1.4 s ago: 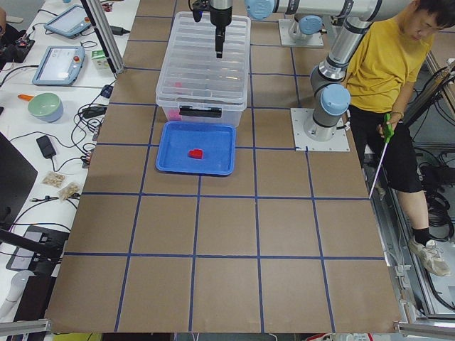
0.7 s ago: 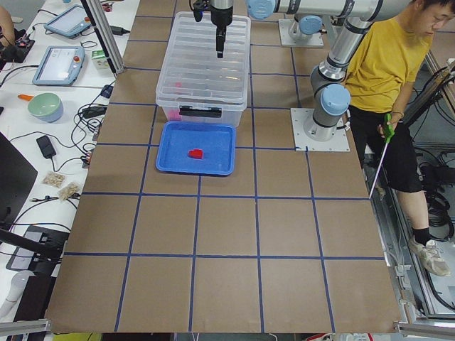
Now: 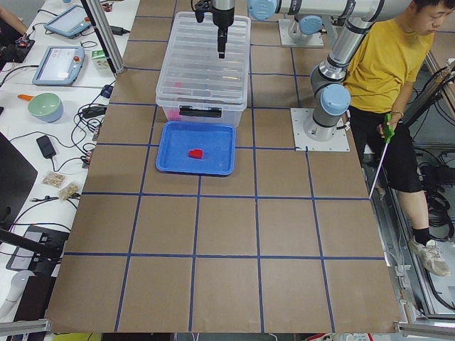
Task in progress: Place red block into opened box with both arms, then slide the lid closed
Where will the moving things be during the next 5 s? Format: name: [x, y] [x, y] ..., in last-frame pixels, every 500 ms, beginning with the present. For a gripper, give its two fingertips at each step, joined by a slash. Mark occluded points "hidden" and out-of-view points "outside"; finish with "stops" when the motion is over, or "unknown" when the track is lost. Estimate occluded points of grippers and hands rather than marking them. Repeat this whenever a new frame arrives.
clear ribbed plastic lid: [205, 58] [205, 58] [205, 58] [205, 58] [206, 55] [206, 51] [206, 48] [207, 44] [207, 41] [207, 37] [207, 33]
robot's right gripper: [222, 5]/outside [217, 11]/[219, 3] [214, 16]/[216, 9] [213, 17]/[215, 9] [214, 20]/[215, 11] [213, 21]/[215, 12] [213, 17]/[214, 8] [213, 13]/[215, 4] [213, 10]/[214, 1] [213, 8]/outside [214, 4]/outside

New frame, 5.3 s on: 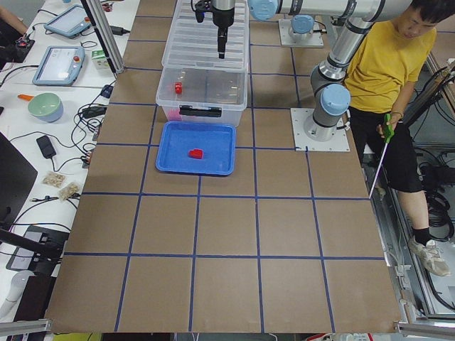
robot's left gripper: [222, 59]/[223, 45] [222, 59]/[223, 45] [222, 59]/[223, 45] [222, 59]/[223, 45] [220, 61]/[222, 46] [211, 85]/[214, 68] [203, 127]/[209, 109] [196, 153]/[202, 135] [194, 160]/[198, 142] [195, 163]/[198, 147] [195, 159]/[196, 151]
robot's right gripper: [214, 3]/outside [214, 2]/outside outside outside outside outside outside outside stops

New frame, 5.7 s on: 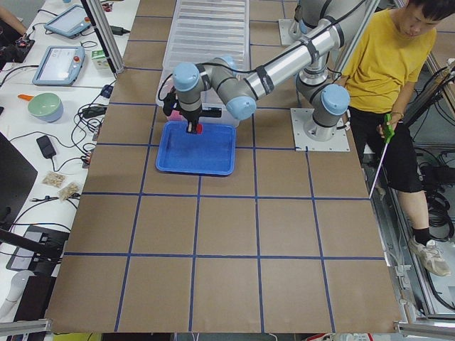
red block: [195, 129] [202, 90] [205, 90] [209, 94] [211, 98] [212, 102] [213, 104] hidden hidden hidden hidden
robot's left gripper: [195, 133]/[197, 126] [201, 93]/[203, 87] [207, 97]/[208, 91] [210, 101]/[211, 95] [212, 106]/[212, 100] [212, 108]/[212, 103] [214, 110]/[214, 105] [214, 111]/[214, 105] [210, 111]/[211, 100] [205, 94]/[206, 80] [209, 65]/[211, 50]

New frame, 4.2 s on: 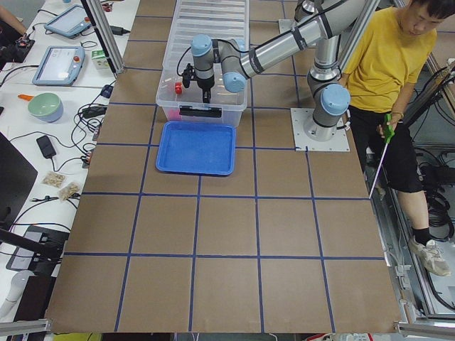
clear ribbed plastic lid: [208, 33] [208, 33] [208, 33] [208, 33] [208, 34] [208, 34] [207, 37] [207, 44] [206, 50] [205, 54] [205, 57]
robot's left gripper: [208, 108]/[209, 95] [205, 85]/[206, 71] [211, 60]/[213, 45] stops
robot's right gripper: outside outside outside outside outside outside [215, 3]/outside [214, 8]/outside [215, 13]/[215, 4] [216, 16]/[215, 7] [216, 18]/[215, 9]

